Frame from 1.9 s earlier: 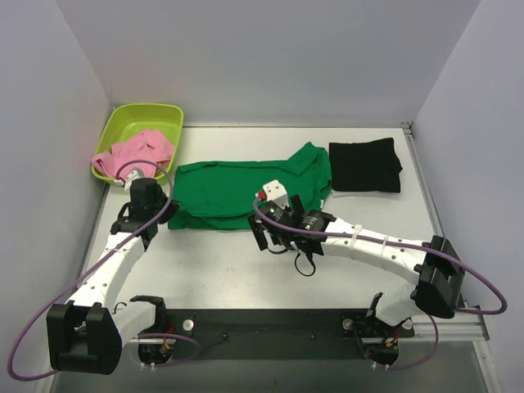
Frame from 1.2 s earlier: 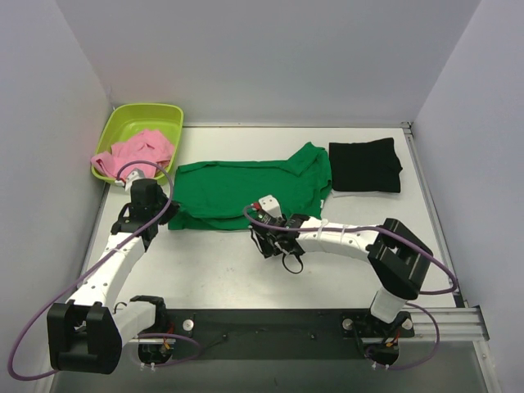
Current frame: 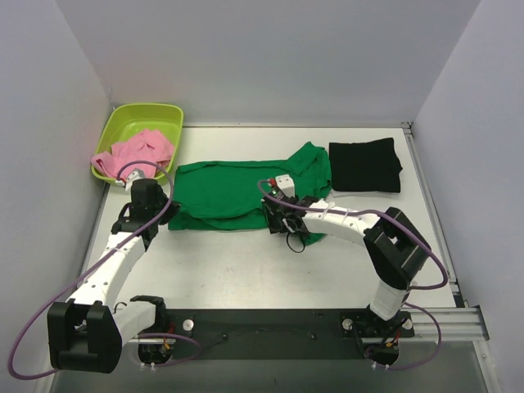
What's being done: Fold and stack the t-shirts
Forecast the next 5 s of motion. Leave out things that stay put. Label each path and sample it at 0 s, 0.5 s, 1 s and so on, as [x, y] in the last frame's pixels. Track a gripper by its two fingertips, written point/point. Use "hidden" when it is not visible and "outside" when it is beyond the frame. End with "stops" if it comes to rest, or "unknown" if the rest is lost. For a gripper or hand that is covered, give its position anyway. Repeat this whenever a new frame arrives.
green t-shirt: [254, 194] [254, 194] [250, 189] [259, 186] [287, 188] [247, 174] [277, 92] [253, 179] [249, 209] [249, 219] [248, 226]
left gripper: [178, 209]/[180, 205] [178, 209]/[180, 205] [174, 190]/[176, 185] [160, 153]/[160, 148] [129, 92]/[126, 86] [165, 80]/[165, 75] [162, 49]/[162, 44] [166, 178]/[166, 173] [175, 202]/[184, 193] [182, 212]/[200, 198] [188, 213]/[213, 194]
right gripper: [271, 232]/[278, 226] [271, 232]/[276, 229] [299, 199]/[303, 195] [341, 170]/[344, 165] [403, 151]/[406, 146] [343, 89]/[345, 83] [342, 82]/[345, 77] [299, 225]/[303, 220] [285, 249]/[305, 255] [280, 236]/[304, 238] [276, 219]/[304, 219]

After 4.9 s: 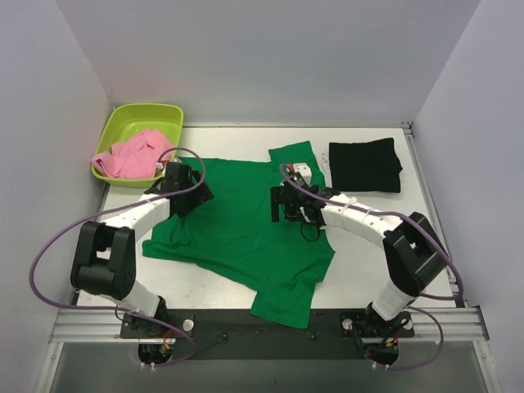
green t-shirt: [248, 226] [249, 222] [250, 218] [250, 214] stops
folded black t-shirt: [365, 166] [365, 166] [365, 166] [365, 166] [365, 166] [365, 166] [377, 162] [390, 157] [397, 156] stops
folded white t-shirt: [360, 171] [360, 171] [360, 171] [360, 171] [360, 171] [360, 171] [371, 167] [384, 162] [390, 162] stops
left gripper: [187, 214]/[213, 196] [194, 201]/[218, 184] [201, 189]/[223, 172] [199, 185]/[222, 167] [192, 182]/[219, 160] [192, 183]/[219, 161] [191, 186]/[218, 163] [190, 188]/[217, 165] [189, 189]/[216, 165] [171, 182]/[198, 158] [158, 181]/[186, 155]
right gripper: [275, 221]/[303, 221] [279, 206]/[308, 208] [285, 191]/[313, 193] [292, 172]/[321, 175] [324, 153]/[353, 163] [323, 159]/[351, 168] [335, 158]/[363, 167] [349, 155]/[377, 164] [356, 153]/[384, 161] [295, 159]/[327, 164] [280, 180]/[311, 183]

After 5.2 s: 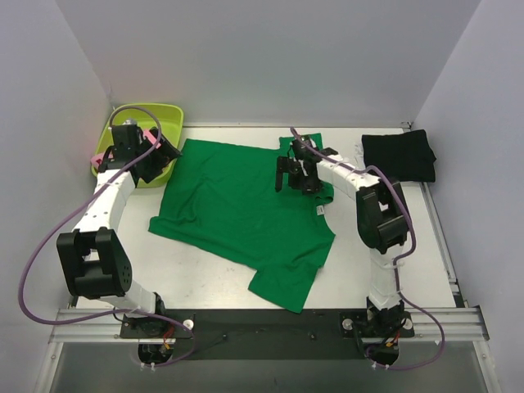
green t-shirt: [251, 214] [252, 210] [263, 204] [274, 198] stops
left gripper: [152, 181]/[181, 154] [152, 183]/[181, 156] [158, 194]/[188, 168] [164, 205]/[195, 181] [171, 232]/[200, 209] [170, 255]/[198, 231] [173, 256]/[196, 236] [182, 249]/[195, 237] [189, 244]/[194, 238] [192, 244]/[195, 240] [194, 244]/[196, 241]
right gripper: [278, 191]/[308, 193] [281, 185]/[310, 190] [294, 176]/[323, 182] [307, 168]/[336, 174] [309, 188]/[342, 193] [311, 219]/[346, 223] [310, 237]/[345, 239] [311, 243]/[345, 245] [318, 260]/[349, 264] [327, 278]/[351, 283] [331, 283]/[346, 288]

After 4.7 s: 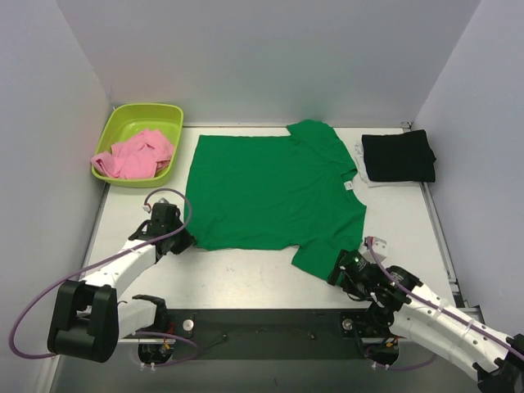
green t-shirt: [277, 196] [277, 196] [277, 196] [277, 196] [278, 194] [278, 188] [277, 183] [277, 181] [276, 179] stops
left gripper: [193, 244]/[196, 241] [195, 245]/[197, 241] [195, 247]/[198, 243] [196, 247]/[199, 244] [196, 235]/[199, 231] [198, 211]/[201, 207] [190, 210]/[192, 206] [190, 209]/[192, 205] [191, 205]/[193, 202] [192, 199]/[195, 196] [193, 196]/[196, 192]
right gripper: [330, 282]/[350, 289] [333, 283]/[342, 288] [335, 281]/[339, 284] [336, 274]/[339, 276] [337, 254]/[341, 256] [351, 229]/[354, 228] [361, 222]/[364, 220] [363, 218]/[366, 216] [360, 206]/[364, 205] [350, 183]/[353, 185] [341, 171]/[344, 174]

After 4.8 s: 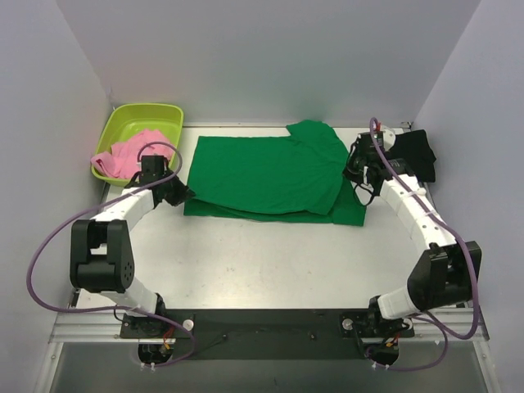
left gripper: [193, 196]/[196, 193] [193, 195]/[196, 191] [192, 194]/[196, 189] [184, 201]/[199, 183] [184, 201]/[207, 176] [195, 200]/[221, 178] [200, 202]/[228, 186] [198, 199]/[226, 183] [203, 200]/[218, 193] [206, 196]/[211, 193] [200, 187]/[205, 184]
right gripper: [344, 175]/[347, 178] [337, 165]/[340, 167] [329, 155]/[335, 159] [320, 150]/[338, 160] [312, 153]/[339, 165] [308, 174]/[335, 183] [305, 195]/[334, 201] [304, 200]/[332, 205] stops

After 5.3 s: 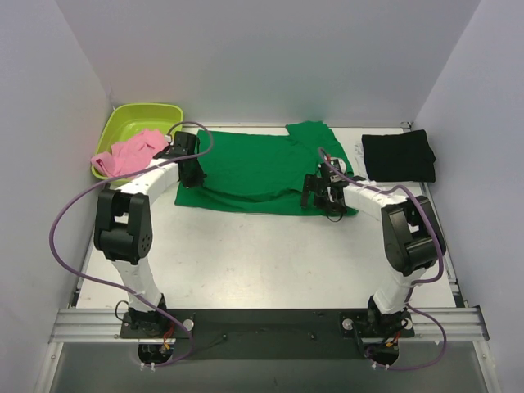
green t-shirt: [268, 170] [268, 170] [268, 170] [268, 170] [268, 170] [268, 170] [270, 179] [272, 198] [273, 207] stops
left gripper: [199, 185]/[204, 182] [191, 186]/[196, 183] [182, 181]/[198, 172] [171, 196]/[199, 181] [184, 197]/[212, 183] [188, 201]/[216, 190] [188, 217]/[216, 204] [187, 243]/[215, 228] [186, 252]/[216, 236] [187, 246]/[217, 231] [187, 244]/[218, 228]
right gripper: [303, 205]/[332, 210] [304, 205]/[332, 210] [305, 205]/[333, 210] [306, 205]/[334, 210] [306, 187]/[334, 194] [307, 192]/[335, 198] [310, 208]/[338, 214] [314, 231]/[341, 237] [313, 236]/[339, 243] [307, 228]/[331, 236] [304, 224]/[327, 233]

